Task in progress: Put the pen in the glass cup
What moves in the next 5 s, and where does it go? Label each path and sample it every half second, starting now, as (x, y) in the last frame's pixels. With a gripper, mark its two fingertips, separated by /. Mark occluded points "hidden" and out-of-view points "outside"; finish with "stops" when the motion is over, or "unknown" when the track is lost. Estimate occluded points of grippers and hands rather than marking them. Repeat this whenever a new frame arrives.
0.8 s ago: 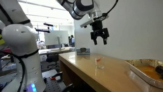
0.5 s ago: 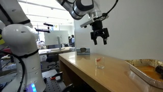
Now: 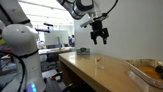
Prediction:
orange pen: (99, 60) (99, 60) (99, 60) (99, 60) (99, 60) (99, 60) (99, 60) (100, 57) (101, 53) (101, 51) (101, 50)
gripper: (105, 44)/(96, 45) (101, 41)/(93, 42) (103, 48)/(96, 47) (103, 54)/(96, 53) (102, 58)/(95, 57) (102, 59)/(96, 58) (101, 59)/(99, 59) (102, 56)/(101, 56) (105, 50)/(103, 50) (103, 49)/(102, 49) (104, 46)/(103, 46)

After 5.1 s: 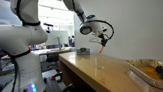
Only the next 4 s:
orange pen: (102, 49) (106, 51) (106, 49) (103, 49) (99, 52) (100, 59) (101, 61) stops
gripper: (105, 46)/(104, 46) (111, 48)/(109, 48) (110, 46)/(108, 45) (107, 46)/(106, 45) (104, 48)/(102, 48) (105, 49)/(101, 48) (102, 55)/(96, 51) (101, 61)/(97, 56) (101, 48)/(96, 47)

